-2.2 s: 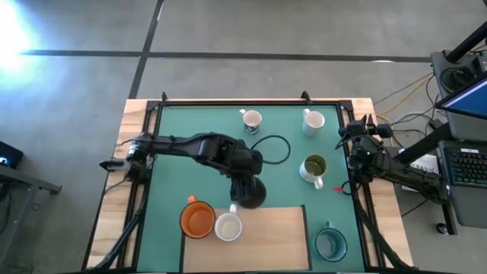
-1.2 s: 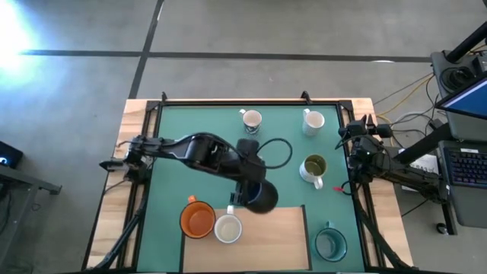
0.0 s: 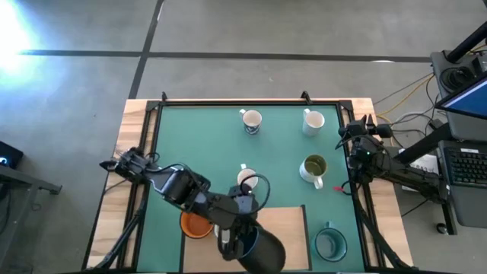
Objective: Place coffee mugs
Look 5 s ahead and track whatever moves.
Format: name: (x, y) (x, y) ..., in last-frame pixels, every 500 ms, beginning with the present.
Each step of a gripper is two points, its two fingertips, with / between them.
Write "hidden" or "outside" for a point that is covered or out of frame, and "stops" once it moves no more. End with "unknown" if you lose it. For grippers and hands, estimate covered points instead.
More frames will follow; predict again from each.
dark mug with blue interior: (259, 250) (237, 257) (212, 263) (200, 264) (198, 264) (201, 266) (204, 264) (205, 264) (202, 262) stops
robot's left gripper: (264, 230)/(264, 231) (241, 239)/(241, 239) (207, 256)/(208, 257) (192, 253)/(192, 253) (193, 253)/(193, 254) (199, 254)/(199, 254) (202, 253)/(202, 254) (202, 253)/(202, 254) (198, 251)/(198, 251) (196, 247)/(197, 247) (197, 246)/(197, 246)

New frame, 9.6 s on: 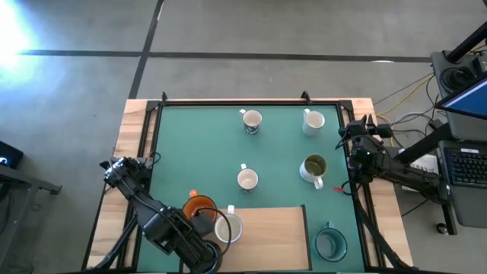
robot's left gripper: (195, 245)/(198, 250) (196, 246)/(199, 251) (196, 247)/(199, 251) (194, 247)/(197, 251) (194, 244)/(196, 248) (201, 231)/(204, 235) (205, 223)/(208, 227) (201, 227)/(204, 231) (200, 221)/(203, 225) (201, 236)/(202, 242) (204, 253)/(205, 259)

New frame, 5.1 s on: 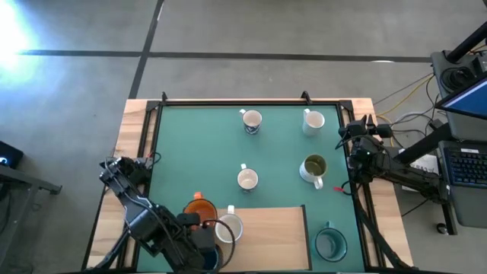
robot's left gripper: (205, 255)/(205, 261) (200, 261)/(200, 267) (193, 257)/(193, 263) (197, 260)/(197, 266) (200, 263)/(200, 269) (195, 259)/(195, 265) (196, 260)/(196, 266) (202, 263)/(202, 269) (203, 247)/(203, 252) (192, 212)/(192, 218) (165, 141)/(166, 146)

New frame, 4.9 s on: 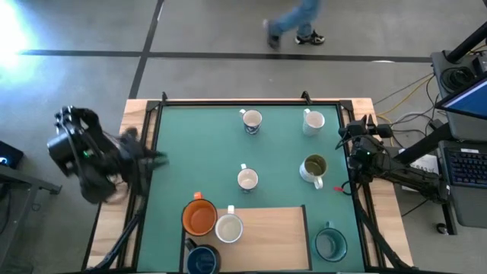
robot's left gripper: (169, 155)/(170, 160) (151, 111)/(153, 115) (148, 108)/(150, 111) (149, 108)/(151, 112) (147, 106)/(149, 110) (146, 104)/(148, 108) (142, 100)/(144, 103) (143, 101)/(144, 104) (146, 108)/(147, 111) (148, 112)/(149, 114) (148, 113)/(149, 115)
robot's right gripper: (367, 115)/(370, 115) (367, 116)/(370, 115) (343, 113)/(346, 111) (333, 115)/(335, 113) (329, 116)/(332, 114) (329, 115)/(331, 114) (329, 115)/(331, 114) (313, 134)/(315, 134) (311, 148)/(314, 148) (308, 168)/(310, 167) (301, 172)/(306, 170)

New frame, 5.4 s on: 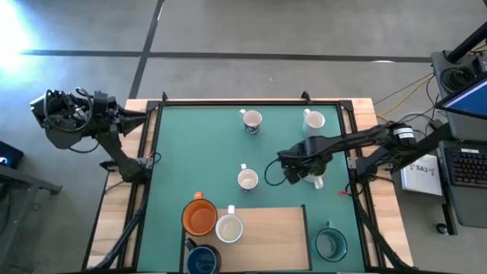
white mug with green interior: (313, 169) (311, 164) (291, 167) (284, 186) (275, 218) (272, 243) (267, 250) (269, 244) (271, 242) stops
robot's left gripper: (148, 115)/(149, 118) (148, 115)/(149, 118) (146, 108)/(147, 110) (144, 103)/(145, 104) (144, 103)/(145, 105) (145, 104)/(145, 105) (145, 105)/(146, 106) (145, 105)/(146, 107) (145, 105)/(146, 107) (145, 106)/(146, 107) (146, 109)/(147, 110)
robot's right gripper: (301, 172)/(304, 170) (303, 169)/(304, 169) (291, 173)/(291, 173) (291, 200)/(291, 200) (284, 235)/(283, 235) (281, 256)/(281, 255) (275, 261)/(275, 261) (275, 259)/(275, 259) (279, 254)/(278, 253) (277, 259)/(275, 254) (287, 236)/(285, 229)

